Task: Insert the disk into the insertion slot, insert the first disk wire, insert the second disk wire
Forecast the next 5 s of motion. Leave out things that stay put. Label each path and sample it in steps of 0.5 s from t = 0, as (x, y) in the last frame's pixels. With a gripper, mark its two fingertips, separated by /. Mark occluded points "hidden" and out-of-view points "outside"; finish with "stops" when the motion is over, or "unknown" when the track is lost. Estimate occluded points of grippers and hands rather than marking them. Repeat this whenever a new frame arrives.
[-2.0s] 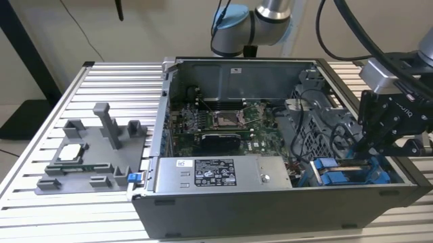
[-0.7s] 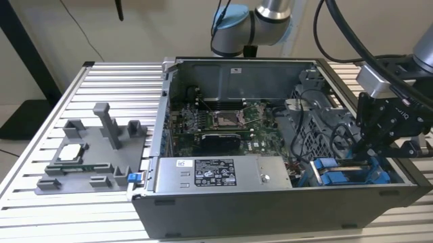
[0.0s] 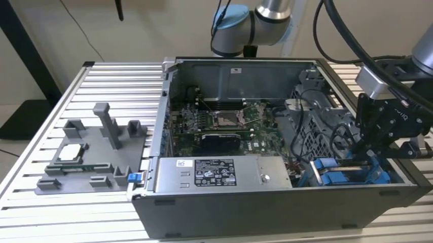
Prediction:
gripper: (363, 157)/(363, 157) (362, 157)/(362, 157) (362, 157)/(362, 157) (362, 157)/(362, 157) (362, 157)/(362, 157) (362, 157)/(362, 157) (362, 157)/(362, 157) (361, 158)/(361, 158) (360, 159)/(360, 159) (352, 136)/(378, 177) (355, 130)/(383, 172)

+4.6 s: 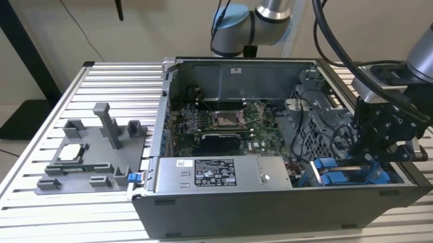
gripper: (352, 135)/(379, 176) (356, 129)/(384, 171) (359, 124)/(388, 166) (362, 119)/(392, 162) (362, 119)/(393, 161) (363, 118)/(394, 160) (368, 117)/(399, 158) (373, 116)/(405, 156) (376, 116)/(408, 157) (375, 118)/(407, 158) (372, 119)/(403, 159)

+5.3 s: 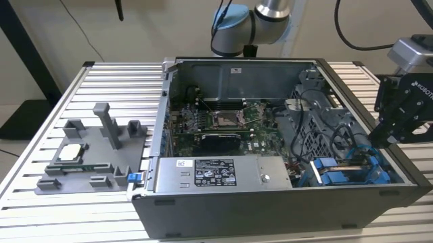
gripper: (371, 120)/(402, 160) (371, 120)/(401, 161) (380, 144)/(380, 144) (380, 144)/(380, 144) (380, 144)/(380, 144) (381, 142)/(381, 142) (378, 139)/(378, 139) (372, 137)/(372, 137) (361, 136)/(361, 136) (354, 136)/(354, 136) (352, 137)/(352, 137)

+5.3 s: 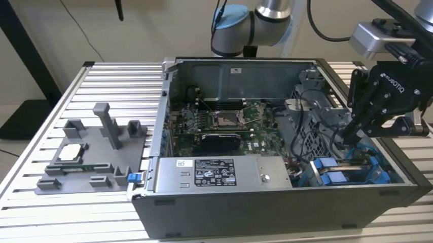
gripper: (352, 138)/(352, 138) (353, 141)/(353, 141) (354, 143)/(354, 143) (355, 144)/(355, 144) (355, 145)/(355, 145) (353, 148)/(353, 148) (352, 151)/(352, 151) (354, 152)/(354, 152) stops

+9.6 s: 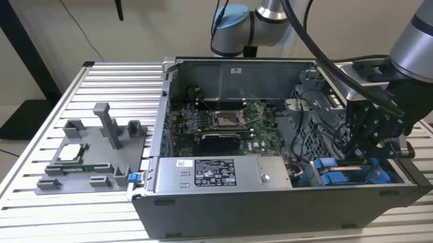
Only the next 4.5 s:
gripper: (353, 156)/(353, 156) (353, 157)/(353, 157) (352, 157)/(352, 157) (352, 158)/(352, 158) (344, 135)/(368, 177) (349, 127)/(376, 169) (355, 118)/(384, 160) (361, 110)/(392, 153) (364, 105)/(396, 148) (364, 105)/(397, 148)

